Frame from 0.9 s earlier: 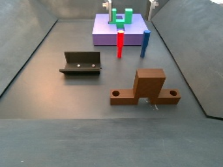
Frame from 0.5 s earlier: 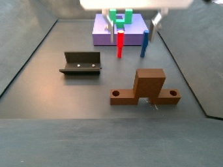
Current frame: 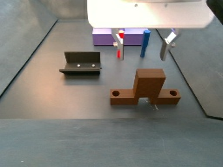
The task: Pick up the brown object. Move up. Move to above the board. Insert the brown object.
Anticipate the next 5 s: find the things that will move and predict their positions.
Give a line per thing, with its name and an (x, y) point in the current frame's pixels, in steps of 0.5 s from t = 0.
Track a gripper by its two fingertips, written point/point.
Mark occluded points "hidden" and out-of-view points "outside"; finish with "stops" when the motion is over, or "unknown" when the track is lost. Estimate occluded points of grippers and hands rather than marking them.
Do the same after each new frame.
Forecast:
brown T-shaped block with two holes: (146, 88) (146, 88) (146, 88) (146, 88) (147, 87) (148, 87) (148, 88) (150, 82) (159, 50) (163, 16) (159, 4)
gripper: (122, 57)/(160, 58) (125, 68)/(161, 68) (131, 74)/(167, 75) (131, 81)/(165, 81) (140, 82)/(155, 81) (140, 81)/(156, 81) (139, 81)/(155, 81) (140, 81)/(156, 80) (144, 56)/(162, 56) outside outside

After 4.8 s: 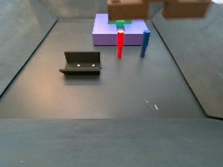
brown T-shaped block with two holes: (159, 4) hidden hidden hidden hidden hidden (134, 0) (128, 1) (123, 2) (121, 3) (122, 6)

